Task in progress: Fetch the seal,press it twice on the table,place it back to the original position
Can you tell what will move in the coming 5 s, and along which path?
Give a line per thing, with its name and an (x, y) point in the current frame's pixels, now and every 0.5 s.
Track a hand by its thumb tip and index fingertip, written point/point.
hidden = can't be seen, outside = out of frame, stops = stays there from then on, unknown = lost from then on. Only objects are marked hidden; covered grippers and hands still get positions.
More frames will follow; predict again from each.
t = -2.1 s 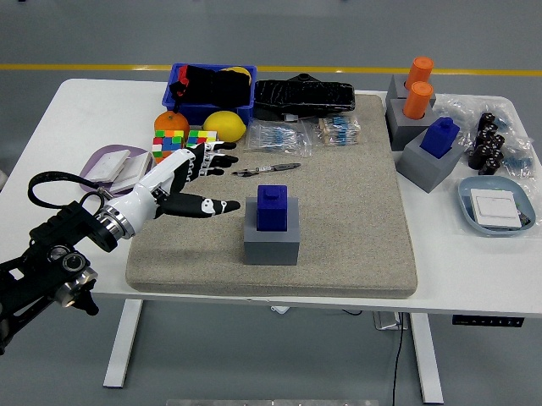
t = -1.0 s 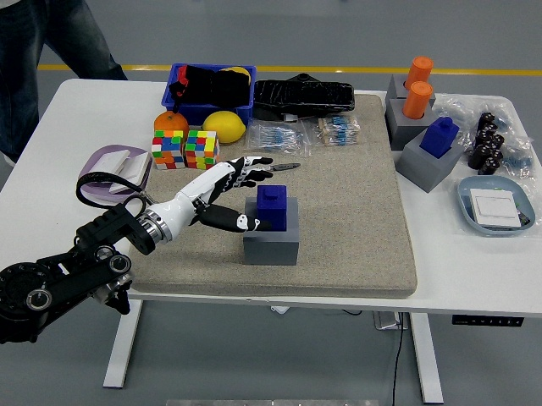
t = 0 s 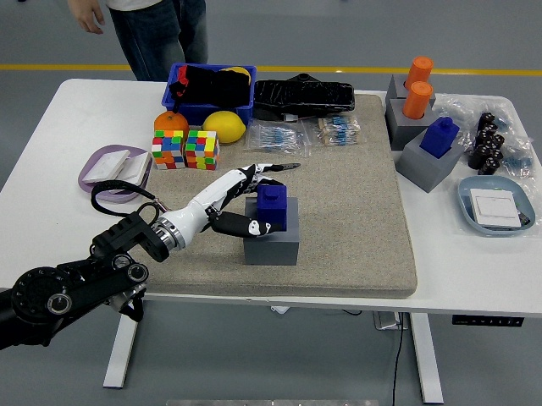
blue seal: (272, 209) (272, 209) (272, 209) (274, 207) (270, 193) (245, 172) (215, 176) (202, 195) (195, 207) (202, 197) (231, 177)
left robot hand: (280, 228)/(282, 167) (280, 222)/(283, 168) (280, 219)/(283, 168) (282, 215)/(285, 166) (280, 199)/(280, 151) (256, 178)/(250, 130) (225, 181)/(216, 138) (212, 198)/(203, 159) (204, 212)/(196, 175) (212, 204)/(204, 166) (241, 187)/(235, 142)
human hand on the left: (103, 23)/(102, 33) (135, 19)/(137, 30) outside outside outside outside outside outside outside outside outside

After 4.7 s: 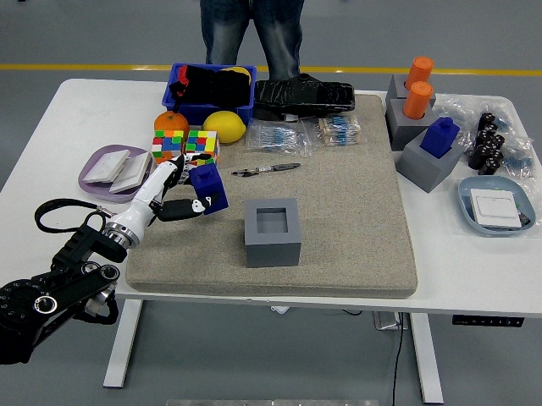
blue seal: (208, 189) (246, 169) (260, 185) (270, 197) (272, 204) (272, 206) stops
left robot hand: (218, 196)/(210, 156) (256, 181)/(252, 132) (270, 196)/(268, 148) (279, 209)/(280, 161) (282, 215)/(284, 167) (281, 217)/(283, 170) (282, 219)/(285, 173) (282, 221)/(286, 174) (281, 220)/(285, 173) (278, 217)/(284, 170) (279, 220)/(287, 173)

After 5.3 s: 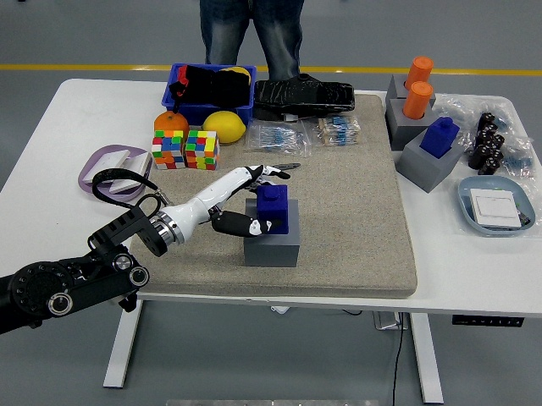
blue seal: (272, 210) (273, 208) (269, 208) (272, 208) (274, 206) (273, 206) (271, 206) (275, 205) (273, 205) (271, 203) (272, 198)
left robot hand: (280, 223)/(290, 177) (280, 222)/(290, 175) (277, 221)/(288, 175) (279, 223)/(289, 177) (280, 219)/(291, 173) (279, 219)/(288, 174) (278, 221)/(286, 176) (282, 218)/(289, 171) (280, 217)/(285, 171) (279, 214)/(282, 169) (280, 209)/(281, 164)

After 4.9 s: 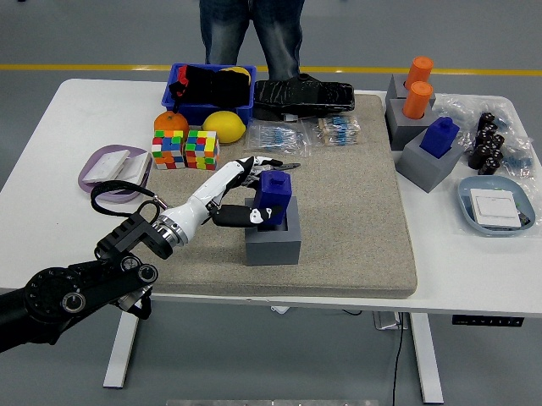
left robot hand: (280, 209)/(282, 163) (279, 208)/(278, 163) (279, 207)/(276, 163) (279, 210)/(275, 165) (280, 215)/(278, 170) (280, 217)/(278, 171) (280, 218)/(277, 172) (280, 218)/(276, 172) (280, 221)/(276, 174) (280, 226)/(276, 174) (281, 228)/(276, 174)

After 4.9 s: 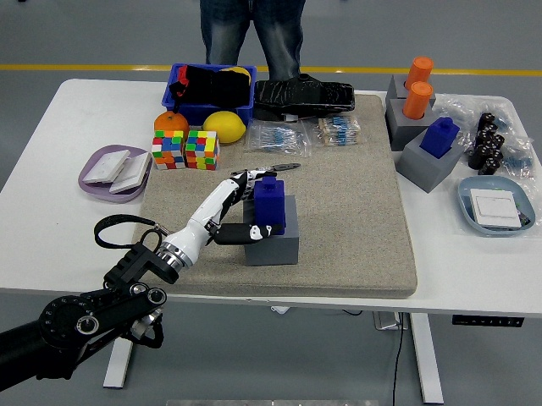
left robot hand: (280, 228)/(276, 174) (282, 228)/(278, 173) (279, 220)/(274, 165) (279, 222)/(274, 168) (283, 223)/(279, 168) (282, 223)/(282, 170) (283, 228)/(284, 175) (283, 228)/(289, 176) stops
human hand on the left: outside outside outside (187, 41)/(185, 50) (192, 33)/(191, 43) (226, 24)/(224, 33) (239, 18)/(235, 27) (243, 14)/(239, 23) (248, 9)/(244, 19) (253, 6)/(249, 16) (254, 1)/(249, 8)

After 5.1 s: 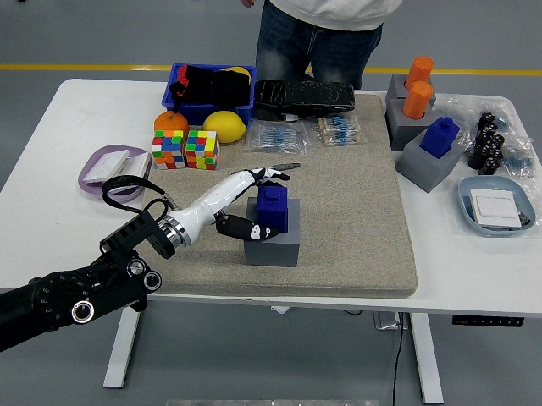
left robot hand: (278, 233)/(290, 178) (279, 235)/(289, 171) (284, 191)/(275, 134) (194, 129)/(176, 85) (127, 118)/(97, 76) (95, 113)/(61, 70) (85, 110)/(52, 66) (83, 114)/(50, 71) (81, 113)/(49, 71) (79, 105)/(48, 61) (72, 96)/(40, 53)

